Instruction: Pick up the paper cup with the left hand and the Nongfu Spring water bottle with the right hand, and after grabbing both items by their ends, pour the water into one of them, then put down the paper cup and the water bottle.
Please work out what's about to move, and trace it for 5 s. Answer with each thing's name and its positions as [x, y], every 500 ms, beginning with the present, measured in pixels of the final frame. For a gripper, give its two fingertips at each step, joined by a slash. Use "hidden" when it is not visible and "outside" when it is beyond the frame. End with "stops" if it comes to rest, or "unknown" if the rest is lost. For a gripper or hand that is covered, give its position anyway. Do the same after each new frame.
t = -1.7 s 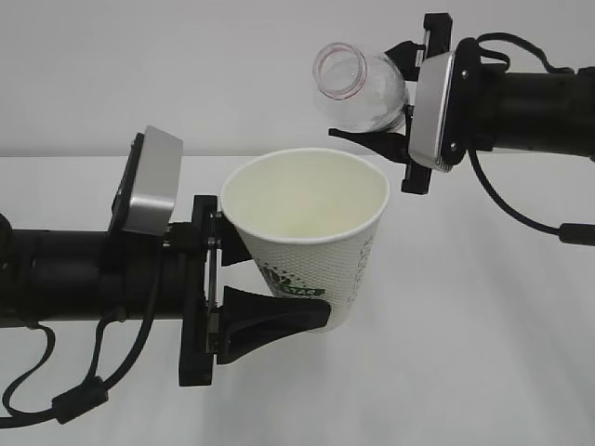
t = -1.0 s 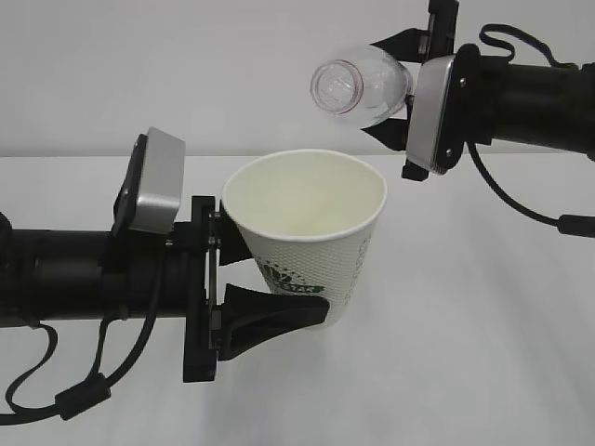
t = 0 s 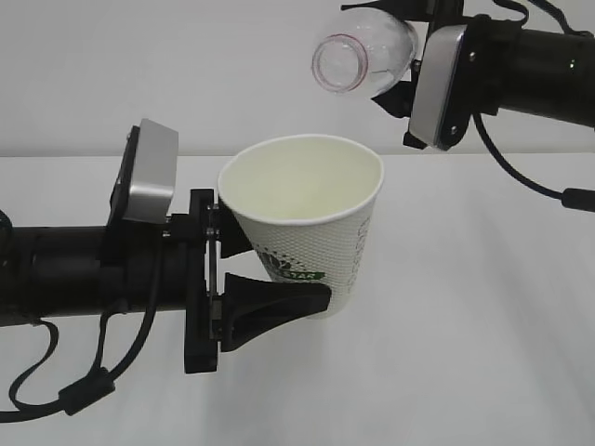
white paper cup with green logo: [303, 219] [305, 227] [307, 233] [307, 233] [307, 233] [307, 233] [307, 233] [307, 234] [307, 235] stops
clear water bottle with red label: [370, 49] [371, 48] [372, 49] [371, 58] [369, 65] stops
robot's left gripper: [305, 237]/[319, 289] [306, 243]/[318, 298] [307, 248]/[318, 305] [307, 248]/[318, 304] [307, 248]/[318, 304] [307, 248]/[318, 304] [307, 248]/[318, 304] [307, 248]/[318, 304] [307, 249]/[318, 305] [306, 251]/[317, 306] [302, 254]/[314, 308]

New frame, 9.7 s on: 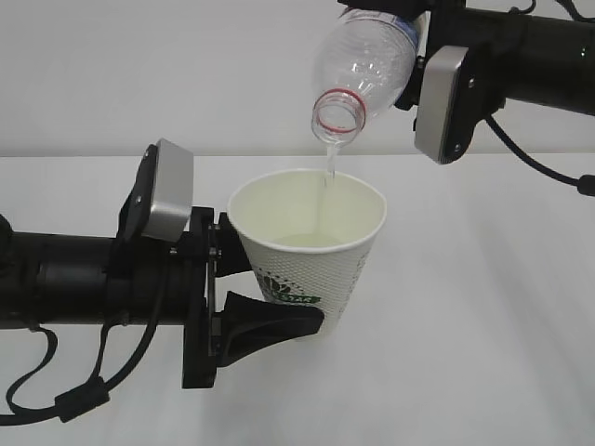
clear water bottle with red label: [368, 66] [367, 62] [368, 53] stops
robot's right gripper: [344, 64]/[344, 9] [344, 58]/[345, 3] [344, 49]/outside stops

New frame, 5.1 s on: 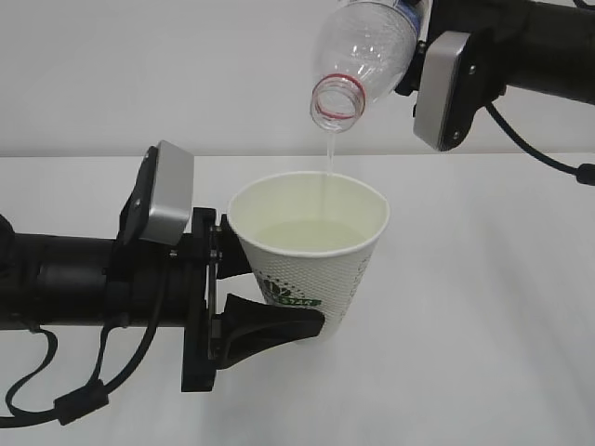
clear water bottle with red label: [368, 49] [368, 51] [368, 52] [368, 54] [368, 54] [370, 40] [372, 29] [374, 18] [377, 7] [378, 0] [379, 0]

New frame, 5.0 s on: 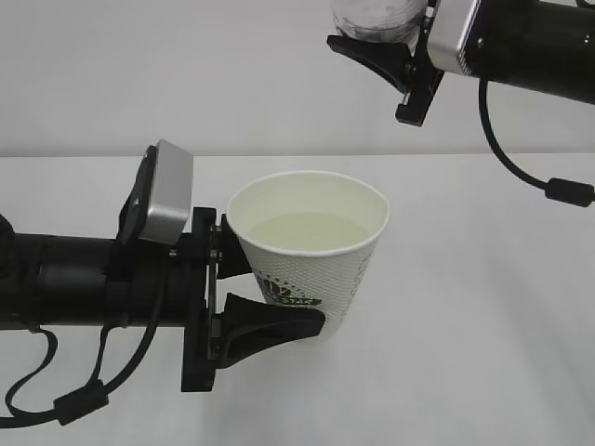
clear water bottle with red label: [379, 0] [380, 0] [380, 0] [380, 0] [378, 0] [377, 0] [375, 0] [377, 0] [380, 0] [387, 0] [396, 0]
robot's right gripper: [336, 46]/outside [335, 45]/outside [330, 38]/outside [329, 35]/outside [328, 33]/outside [329, 29]/outside [329, 29]/outside [334, 35]/[354, 7] [335, 38]/[356, 10] [342, 41]/[363, 15] [351, 27]/[375, 4]

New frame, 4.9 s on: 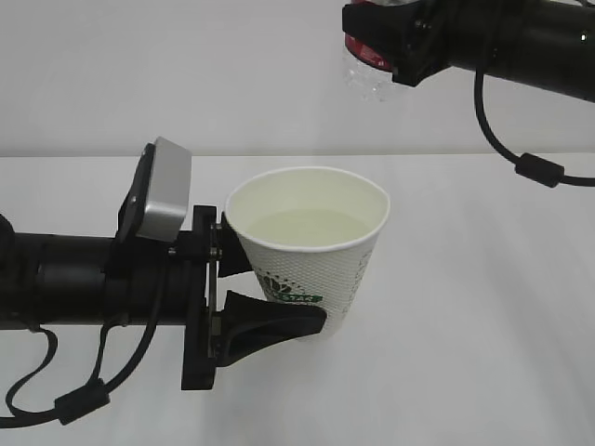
white paper cup with green logo: [308, 245] [308, 245] [308, 246] [308, 247] [308, 248] [308, 248] [308, 248] [308, 248] [295, 226] [273, 186] [251, 147]
clear water bottle with red label: [391, 0] [419, 0] [441, 15] [462, 33] [489, 60] [532, 83] [560, 79] stops
robot's left gripper: [303, 260]/[314, 310] [303, 260]/[314, 310] [302, 260]/[314, 310] [302, 261]/[313, 311] [301, 261]/[312, 311] [301, 261]/[312, 311] [301, 262]/[312, 311] [300, 262]/[312, 312] [297, 244]/[312, 289] [283, 203]/[305, 241] [250, 169]/[277, 199]
robot's right gripper: [347, 27]/[371, 4] [377, 24]/[403, 3] [398, 49]/[425, 32] [415, 75]/[443, 60] [439, 99]/[469, 86] [478, 116]/[512, 107] [508, 111]/[545, 106] [514, 111]/[552, 105] stops

